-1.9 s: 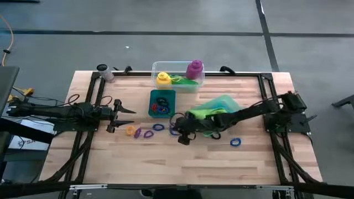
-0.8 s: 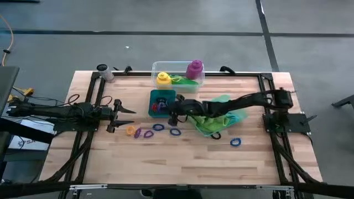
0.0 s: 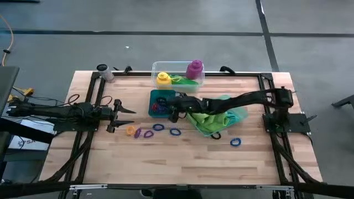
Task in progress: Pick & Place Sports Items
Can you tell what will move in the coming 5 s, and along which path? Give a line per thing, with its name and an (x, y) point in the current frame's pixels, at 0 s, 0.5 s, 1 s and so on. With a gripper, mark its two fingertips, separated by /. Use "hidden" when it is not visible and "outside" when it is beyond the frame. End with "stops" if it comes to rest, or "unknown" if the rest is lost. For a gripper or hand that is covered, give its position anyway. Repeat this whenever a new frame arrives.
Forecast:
light green bin with cloths: (216, 115) (216, 115) (216, 115) (216, 115) (216, 115) (216, 115) (218, 114) (221, 109) (211, 107) (206, 105) (204, 104)
right gripper: (160, 102)/(159, 111) (181, 102)/(179, 112) (196, 106)/(195, 115) (211, 109)/(211, 119) (223, 112)/(224, 122) (222, 115)/(223, 123) (223, 119)/(223, 122) (221, 118)/(222, 121) (218, 116)/(218, 118) (211, 114)/(211, 116) (208, 111)/(208, 117)

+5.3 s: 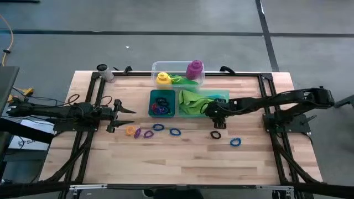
black hair tie: (216, 135) (216, 135) (216, 135) (216, 135) hidden hidden hidden hidden (172, 108) (167, 98) (160, 100)
right gripper: (207, 109)/(207, 118) (210, 112)/(210, 122) (214, 121)/(214, 131) (213, 128)/(213, 137) (213, 132)/(213, 138) (213, 133)/(213, 137) (212, 134)/(212, 136) (186, 123)/(186, 125) (172, 108)/(171, 110) (167, 98)/(166, 99) (160, 100)/(160, 101)

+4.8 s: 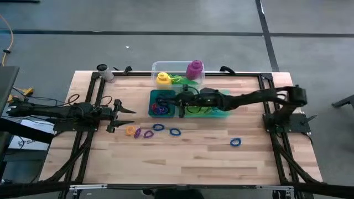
right gripper: (161, 99)/(161, 101) (159, 101)/(159, 103) (158, 99)/(158, 106) (172, 101)/(171, 109) (197, 115)/(195, 122) (214, 133)/(210, 141) (231, 142)/(227, 151) (235, 141)/(231, 149) (233, 139)/(229, 148) (232, 139)/(229, 146) (229, 142)/(227, 145)

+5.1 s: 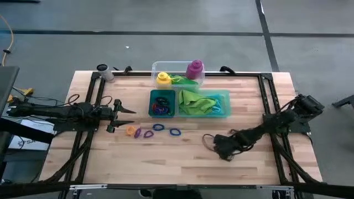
blue hair tie: hidden hidden (187, 127) (174, 105) (169, 96) (161, 102) (159, 103) (159, 107) stops
right gripper: (228, 142)/(227, 144) (211, 140)/(210, 143) (185, 127)/(185, 129) (173, 105)/(172, 107) (168, 95)/(168, 97) (161, 101)/(161, 103) (158, 102)/(158, 104) (158, 100)/(158, 107) (163, 112)/(162, 120) (175, 128)/(174, 137) (177, 129)/(176, 138)

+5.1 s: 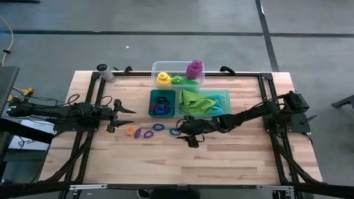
blue hair tie: (175, 132) (175, 132) (175, 132) (175, 132) (176, 133) (174, 131) (169, 121) (164, 108) (160, 100) (160, 105) (160, 108)
right gripper: (176, 129)/(175, 138) (175, 128)/(174, 137) (174, 130)/(174, 140) (174, 132)/(173, 139) (175, 135)/(174, 138) (174, 133)/(173, 135) (169, 122)/(169, 125) (164, 110)/(164, 112) (158, 100)/(158, 102) (159, 98)/(158, 108) (160, 108)/(161, 119)

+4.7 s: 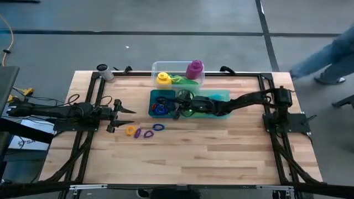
right gripper: (161, 97)/(159, 111) (160, 115)/(161, 124) (165, 119)/(165, 126) (173, 115)/(173, 122) (189, 112)/(189, 120) (208, 113)/(209, 120) (221, 114)/(222, 122) (226, 117)/(228, 124) (232, 115)/(233, 123) stops

